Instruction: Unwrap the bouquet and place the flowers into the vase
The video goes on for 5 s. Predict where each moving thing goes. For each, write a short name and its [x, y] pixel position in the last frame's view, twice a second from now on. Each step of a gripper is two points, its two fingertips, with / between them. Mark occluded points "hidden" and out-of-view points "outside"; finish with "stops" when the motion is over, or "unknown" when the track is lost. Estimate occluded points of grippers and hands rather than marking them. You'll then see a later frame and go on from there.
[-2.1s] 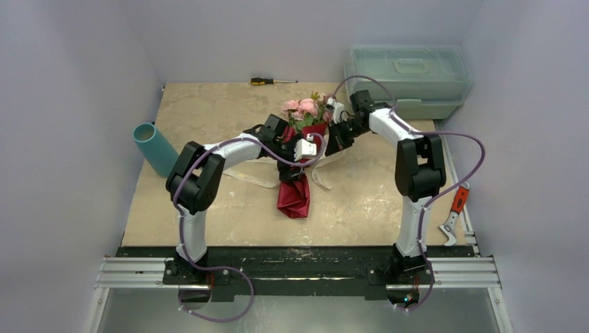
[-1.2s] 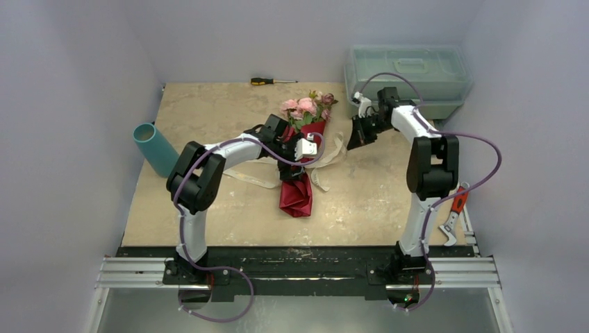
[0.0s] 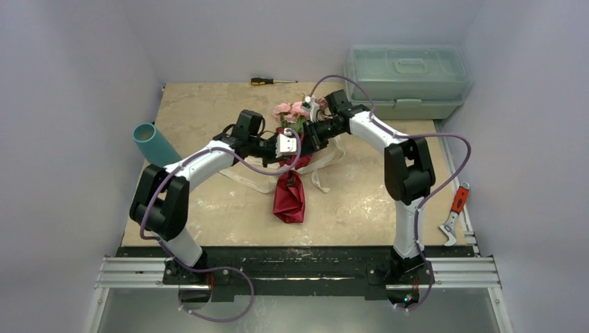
robot's left gripper: [290, 159]/[290, 159] [290, 172]/[290, 173] [294, 169]/[294, 170] [293, 167]/[293, 170] [294, 168]/[293, 171] [294, 169]/[294, 169] [291, 149]/[291, 150] [292, 162]/[292, 166] [294, 166]/[294, 170] stops

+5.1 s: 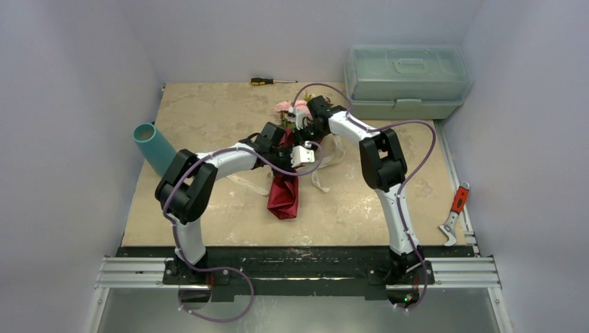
robot's left gripper: [291, 169]/[292, 169] [292, 151]/[292, 152] [292, 166]/[293, 169] [292, 167]/[292, 171] [293, 169]/[293, 170] [296, 183]/[296, 184] [292, 160]/[291, 171] [286, 161]/[289, 181] [289, 159]/[294, 179] [290, 156]/[298, 177] [273, 140]/[280, 155]
robot's right gripper: [296, 161]/[296, 161] [296, 161]/[296, 161] [296, 161]/[296, 161] [296, 161]/[296, 161] [297, 161]/[297, 161] [297, 161]/[297, 161] [297, 161]/[297, 160] [300, 158]/[303, 156] [301, 169]/[305, 167] [299, 174]/[299, 174] [306, 161]/[309, 160]

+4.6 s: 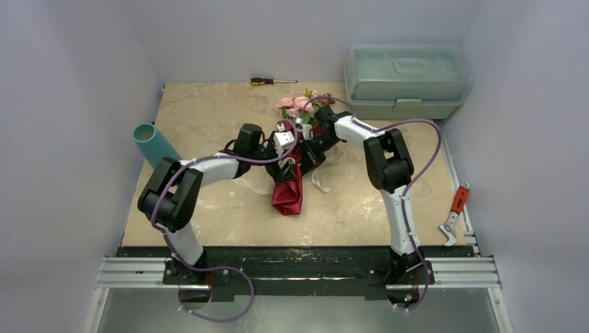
robot's left gripper: [287, 156]/[296, 176] [273, 144]/[280, 163] [288, 145]/[290, 170] [289, 139]/[293, 164] [288, 139]/[293, 163] [281, 141]/[287, 165] [283, 141]/[286, 166] [290, 148]/[284, 172] [290, 150]/[286, 174] stops
robot's right gripper: [300, 174]/[300, 174] [308, 157]/[312, 155] [310, 161]/[318, 153] [306, 169]/[313, 158] [300, 169]/[306, 159] [317, 165]/[326, 152] [324, 147]/[338, 142] [319, 149]/[331, 148] [319, 150]/[319, 150] [320, 116]/[320, 116] [322, 114]/[322, 114]

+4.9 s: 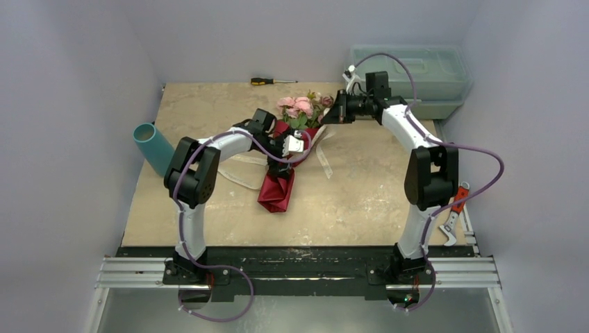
cream ribbon: [280, 160] [277, 159] [278, 160] [277, 162] [276, 161] [275, 161] [273, 160] [269, 159] [264, 156] [253, 153] [252, 155]
robot's left gripper: [291, 152]/[289, 175] [288, 151]/[287, 174] [282, 129]/[293, 149] [292, 133]/[303, 152] [296, 127]/[308, 144] [283, 121]/[297, 136] [282, 114]/[295, 133] [286, 107]/[300, 124] [282, 108]/[283, 108] [255, 95]/[255, 96] [245, 114]/[246, 114]
robot's right gripper: [322, 121]/[322, 121] [305, 106]/[306, 106] [299, 104]/[308, 103] [319, 123]/[330, 124] [325, 138]/[337, 138] [320, 133]/[321, 133] [309, 99]/[309, 99] [275, 86]/[275, 86] [270, 75]/[271, 74] [289, 113]/[299, 109] [289, 144]/[292, 142]

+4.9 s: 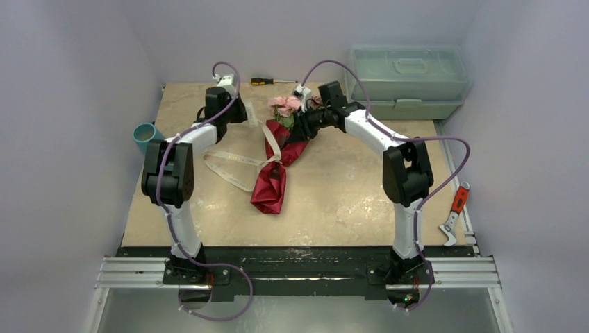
cream ribbon: [252, 155] [250, 156] [249, 155] [242, 146] [244, 151] stops
robot's left gripper: [248, 111]/[249, 111] [246, 126]/[247, 125] [252, 117]/[252, 117] [233, 91]/[233, 91] [229, 113]/[246, 116] [258, 145]/[265, 151] [260, 159]/[267, 162] [263, 163]/[266, 164] stops
robot's right gripper: [289, 140]/[291, 138] [283, 151]/[290, 146] [279, 142]/[284, 140] [287, 148]/[290, 145] [287, 150]/[293, 144] [282, 141]/[286, 138] [277, 157]/[281, 155] [274, 162]/[277, 160] [276, 161]/[277, 160] [278, 159]/[279, 159] [285, 158]/[285, 158]

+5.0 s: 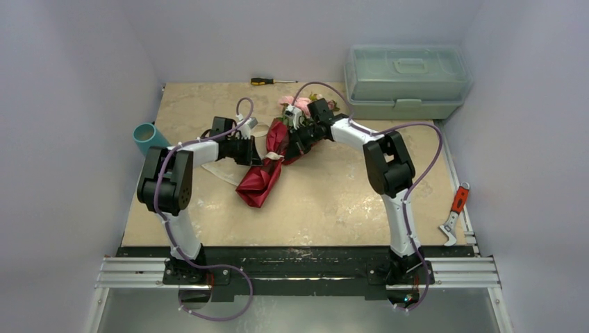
cream ribbon: [245, 155] [244, 155] [244, 155] [244, 155] [245, 155] [248, 155] [250, 155] [254, 153] [260, 151] [266, 149] [275, 166]
robot's left gripper: [262, 164]/[262, 164] [261, 164]/[261, 164] [261, 164]/[261, 164] [261, 164]/[261, 164] [260, 164]/[261, 164] [262, 164]/[263, 164] [261, 151]/[267, 155] [251, 125]/[260, 134] [253, 139]/[256, 140] [280, 106]/[281, 107] [317, 148]/[315, 160]

